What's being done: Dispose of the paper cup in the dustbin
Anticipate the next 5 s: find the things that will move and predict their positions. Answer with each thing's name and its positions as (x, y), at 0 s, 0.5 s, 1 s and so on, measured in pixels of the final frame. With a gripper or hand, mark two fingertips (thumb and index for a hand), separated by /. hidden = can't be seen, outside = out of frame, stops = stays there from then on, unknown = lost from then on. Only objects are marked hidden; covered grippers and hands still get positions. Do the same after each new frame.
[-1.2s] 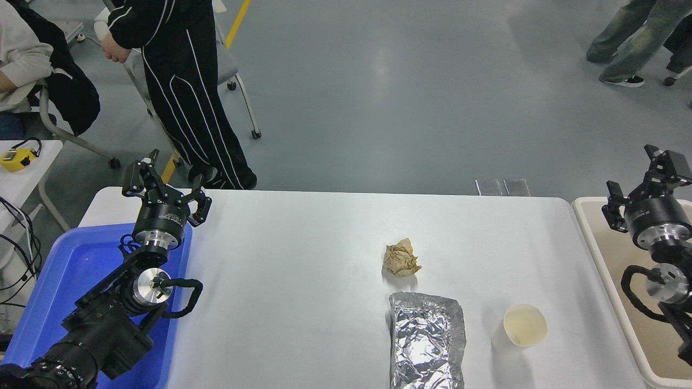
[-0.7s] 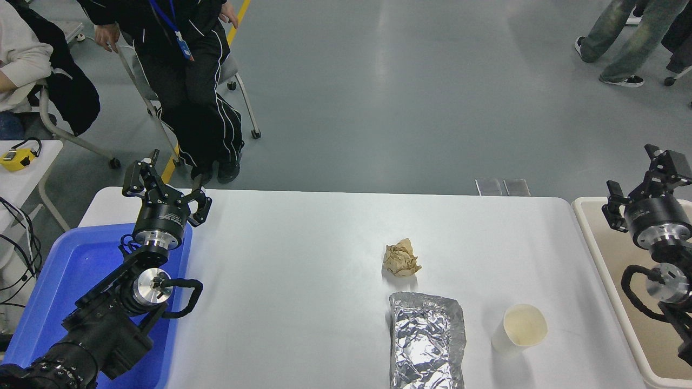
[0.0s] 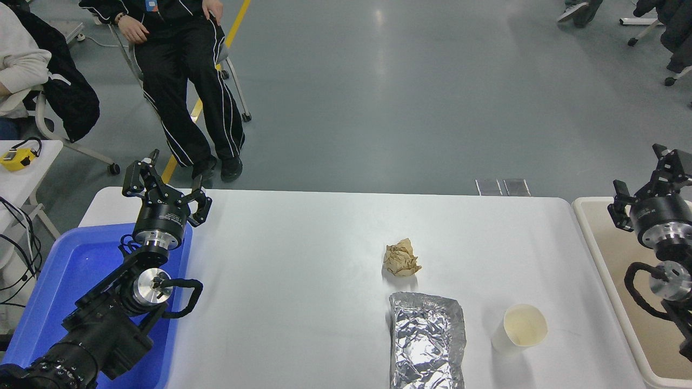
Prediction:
white paper cup: (520, 328) (520, 328) (520, 328) (520, 328) (520, 328) (520, 328) (523, 328) (525, 321) (533, 263) (620, 179) (685, 210)
right gripper: (616, 182)/(655, 146) (625, 162)/(650, 121) (582, 167)/(586, 140) (534, 253)/(532, 250) (537, 324)/(532, 318) (530, 327)/(526, 320) (537, 334)/(528, 323) (542, 332)/(529, 319) (550, 276)/(538, 263) (584, 194)/(575, 184) outside
human hand on the left: (147, 31)/(145, 41) (159, 39)/(164, 48) (167, 52)/(173, 61) (172, 57)/(176, 66) (170, 50)/(172, 57) (168, 43)/(170, 49) (168, 42)/(170, 48) (169, 42)/(171, 48) (160, 46)/(161, 52) (148, 56)/(146, 66) (157, 56)/(162, 68)
human hand on the right: (206, 17)/(217, 24) (200, 33)/(212, 41) (207, 47)/(222, 54) (213, 57)/(229, 62) (211, 57)/(228, 61) (207, 53)/(224, 57) stops

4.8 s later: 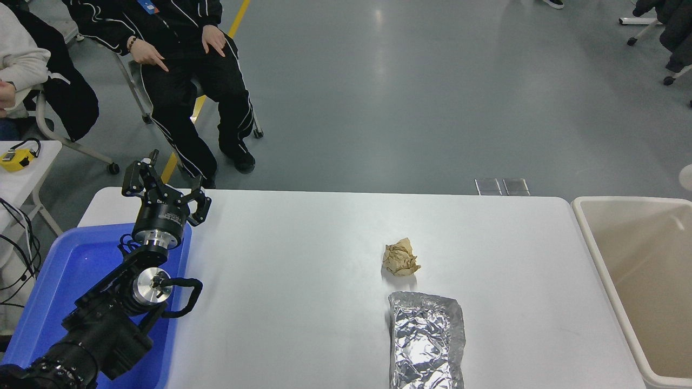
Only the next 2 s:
white paper cup: (689, 177) (680, 255) (668, 297) hidden hidden
right gripper: outside (690, 265)/(683, 255) (686, 300)/(672, 274) (687, 238)/(679, 216) (676, 160)/(678, 134)
human hand on the left: (162, 57)/(168, 70) (150, 54)/(155, 65) (145, 46)/(152, 60) (142, 26)/(147, 44) (142, 39)/(140, 54)

